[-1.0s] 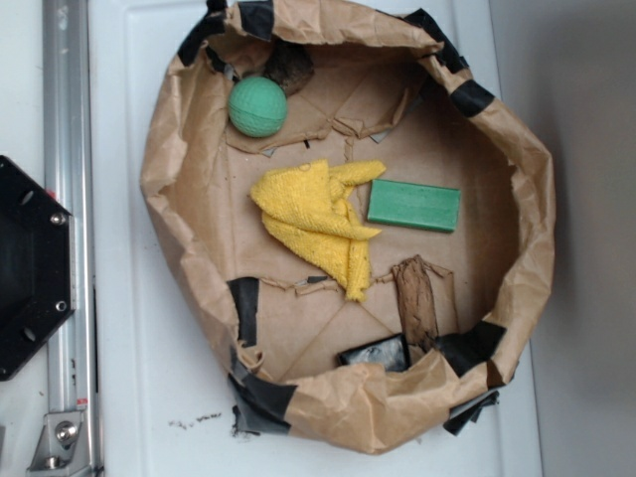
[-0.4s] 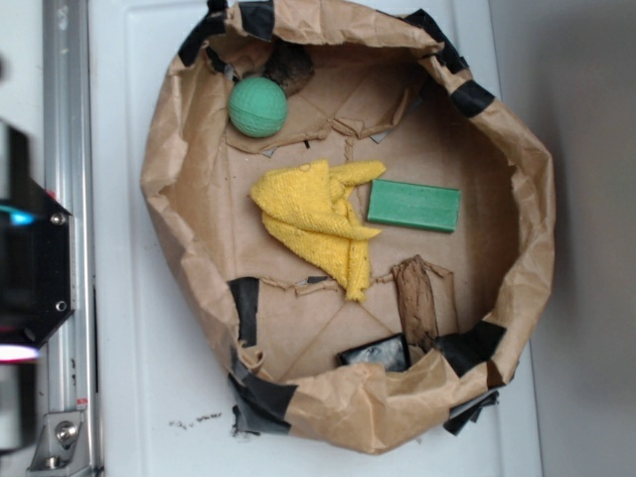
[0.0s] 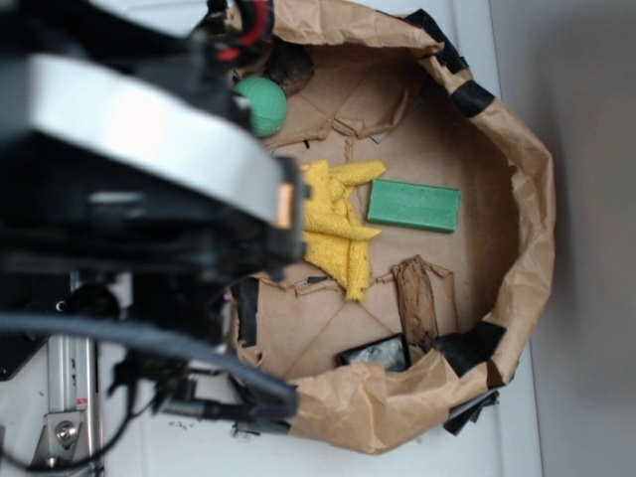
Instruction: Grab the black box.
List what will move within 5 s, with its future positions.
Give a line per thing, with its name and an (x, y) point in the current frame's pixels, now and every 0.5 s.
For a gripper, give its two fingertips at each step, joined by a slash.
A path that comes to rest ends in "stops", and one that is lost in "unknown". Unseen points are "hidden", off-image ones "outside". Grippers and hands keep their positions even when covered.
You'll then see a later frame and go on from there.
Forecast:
brown piece of wood: (417, 305) (417, 305) (417, 305) (417, 305) hidden hidden hidden hidden hidden hidden (408, 295)
robot's right gripper: (233, 136)/(238, 269) (363, 163)/(315, 271) (364, 163)/(316, 270) (431, 162)/(363, 231) (431, 252)/(348, 298) (434, 287)/(354, 326) (433, 345)/(352, 378) (415, 336)/(329, 370) (415, 341)/(346, 400) (412, 399)/(339, 449) (412, 407)/(344, 454)

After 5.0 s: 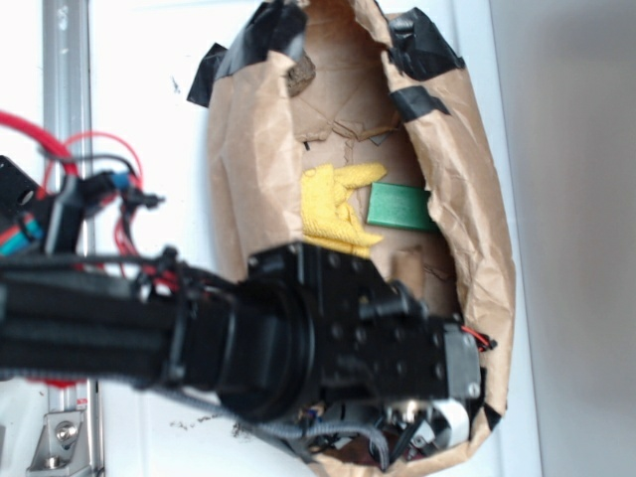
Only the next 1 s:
brown piece of wood: (408, 295) (392, 275) (383, 257)
robot's right gripper: (412, 407)/(344, 454) (366, 340)/(309, 403) (288, 174)/(256, 270)

